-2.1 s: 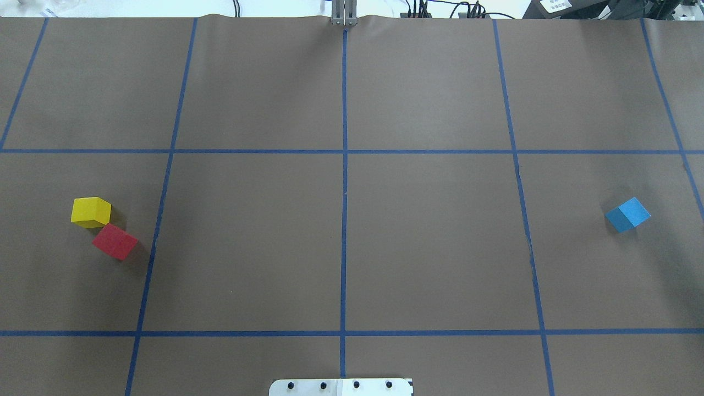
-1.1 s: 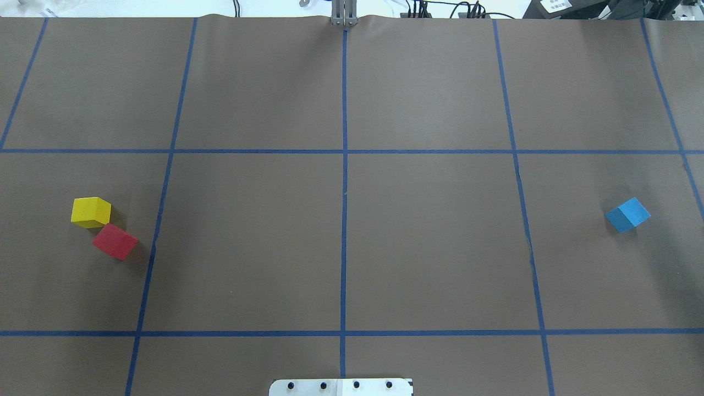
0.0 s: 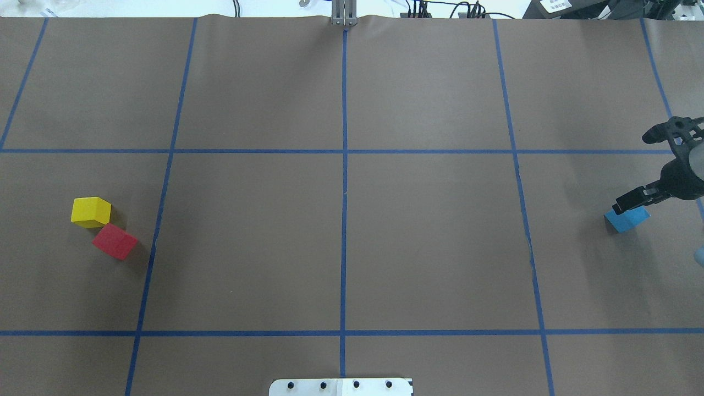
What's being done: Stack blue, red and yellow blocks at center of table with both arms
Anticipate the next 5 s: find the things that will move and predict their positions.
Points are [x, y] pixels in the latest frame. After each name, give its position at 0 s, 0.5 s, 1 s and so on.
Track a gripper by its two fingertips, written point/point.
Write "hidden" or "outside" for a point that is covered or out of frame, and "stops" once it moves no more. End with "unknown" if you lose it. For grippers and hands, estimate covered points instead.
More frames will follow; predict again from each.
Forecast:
blue block: [628, 215] [628, 215] [627, 215] [574, 204] [473, 185] [387, 176] [350, 185] [345, 188] stops
robot's left gripper: outside outside outside outside outside outside outside outside outside outside [53, 199]/[92, 215]
robot's right gripper: [620, 215]/[654, 202] [625, 220]/[658, 206] [621, 222]/[652, 208] [605, 217]/[622, 211] [485, 186]/[505, 187] [371, 172]/[393, 176] [339, 182]/[361, 187] [335, 188]/[357, 193] [320, 185]/[359, 191] [354, 162]/[396, 169] [407, 160]/[448, 165]

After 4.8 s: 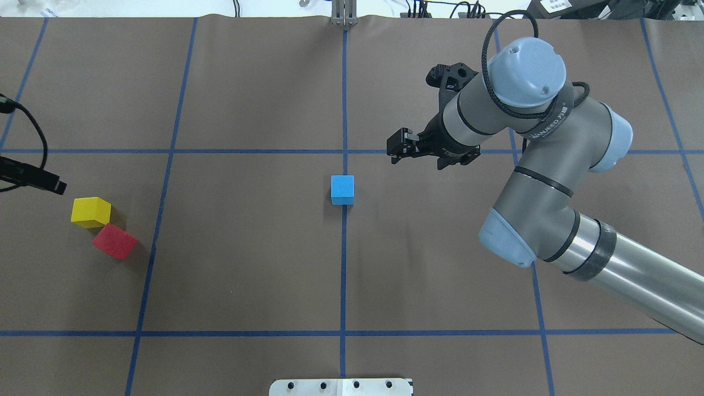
red block: [114, 241] [114, 241] [114, 241] [114, 241] [116, 241] [118, 241] [119, 241] [121, 241] [122, 241] [157, 236] [248, 203]
robot's left gripper: [23, 180]/[64, 191] [72, 221]/[108, 241] [81, 232]/[114, 255] [91, 235]/[124, 257] [93, 237]/[125, 259] [99, 239]/[128, 259] [105, 238]/[131, 256] [107, 238]/[132, 255] [108, 238]/[132, 255] [140, 235]/[160, 245] [237, 207]/[261, 209]
robot's right gripper: [396, 159]/[438, 165] [415, 162]/[456, 167] [421, 164]/[462, 168] [421, 165]/[462, 169] [423, 166]/[464, 169] [423, 166]/[463, 170] [421, 168]/[462, 171] [421, 168]/[461, 172] [420, 169]/[461, 172] [428, 169]/[469, 172] [485, 166]/[526, 169]

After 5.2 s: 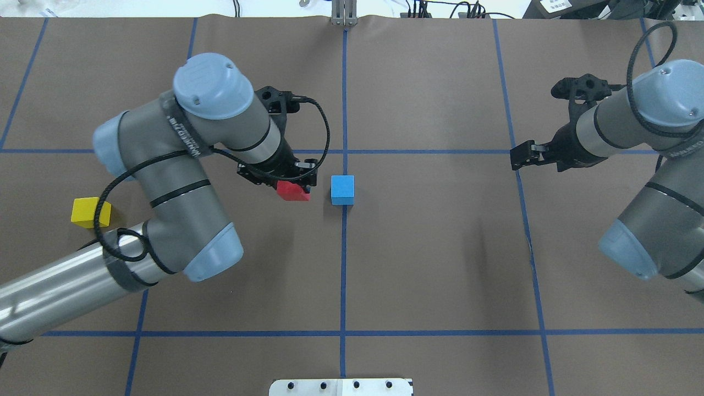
red block: [293, 187] [340, 164] [345, 166] [342, 172] [342, 177] [342, 180] [341, 181] [341, 182] stops
robot's left gripper: [283, 187]/[308, 188] [334, 162]/[358, 163] [335, 167]/[359, 167] [330, 173]/[354, 172] [329, 180]/[353, 179] [330, 182]/[354, 182] [328, 183]/[352, 183] [328, 185]/[352, 185] stops
robot's right gripper: [515, 165]/[556, 167] [536, 165]/[578, 165] stops

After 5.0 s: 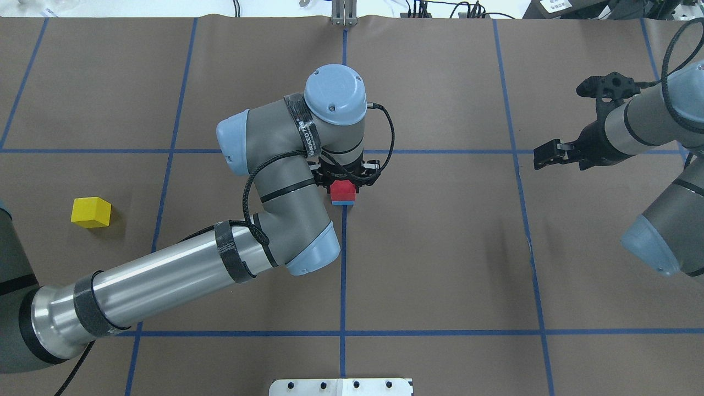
robot's left gripper: [331, 189]/[355, 189] [331, 189]/[355, 189] [331, 189]/[355, 189] [332, 188]/[356, 188] [332, 186]/[356, 186] [324, 185]/[361, 185] [314, 183]/[357, 183] [196, 185]/[242, 190] [81, 182]/[121, 187] [59, 190]/[100, 193] [59, 195]/[100, 195]
robot's right gripper: [537, 165]/[578, 165] [537, 165]/[579, 165] [537, 165]/[579, 165] [537, 165]/[579, 165] [537, 165]/[579, 165] [538, 165]/[579, 166] [544, 163]/[585, 164] [591, 157]/[633, 155] [607, 156]/[648, 153] stops

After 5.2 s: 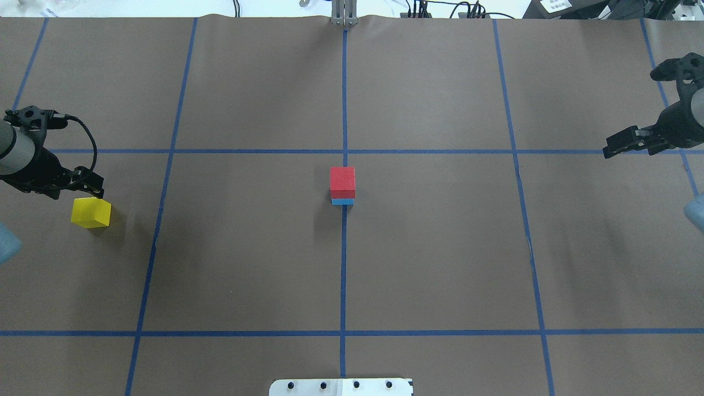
yellow block: [91, 212] [103, 211] [114, 210] [172, 190] [255, 168] [306, 162] [333, 160] [340, 164] [342, 168] stops
robot's left gripper: [61, 196]/[102, 196] [70, 205]/[109, 205] [92, 214]/[115, 214] [153, 180]/[178, 179] [262, 166]/[288, 165] [315, 158]/[341, 157] [323, 160]/[349, 160] [326, 164]/[352, 163] [329, 167]/[354, 166] stops

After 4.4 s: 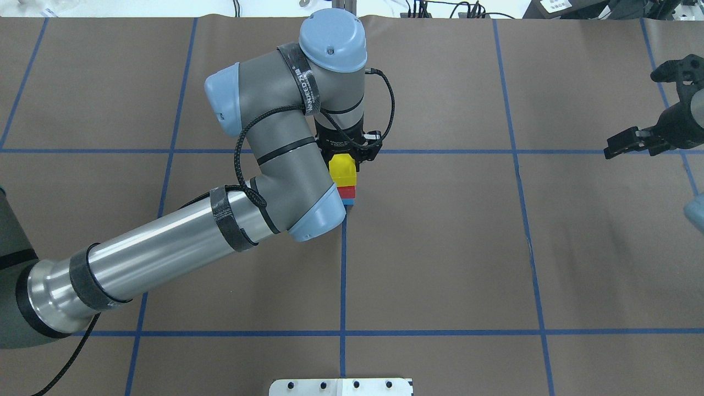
robot's left gripper: [329, 169]/[355, 168] [329, 171]/[355, 170] [330, 171]/[355, 170] [331, 173]/[356, 172] [322, 171]/[366, 170] [289, 173]/[336, 172] [128, 161]/[178, 171] outside/[17, 143] outside outside outside
robot's right gripper: [607, 155]/[649, 151] [608, 155]/[649, 151] [607, 154]/[649, 151] [606, 153]/[648, 150] [606, 153]/[647, 150] [618, 150]/[660, 147] [656, 142]/[698, 139] [703, 130]/outside [700, 129]/outside [699, 132]/outside outside

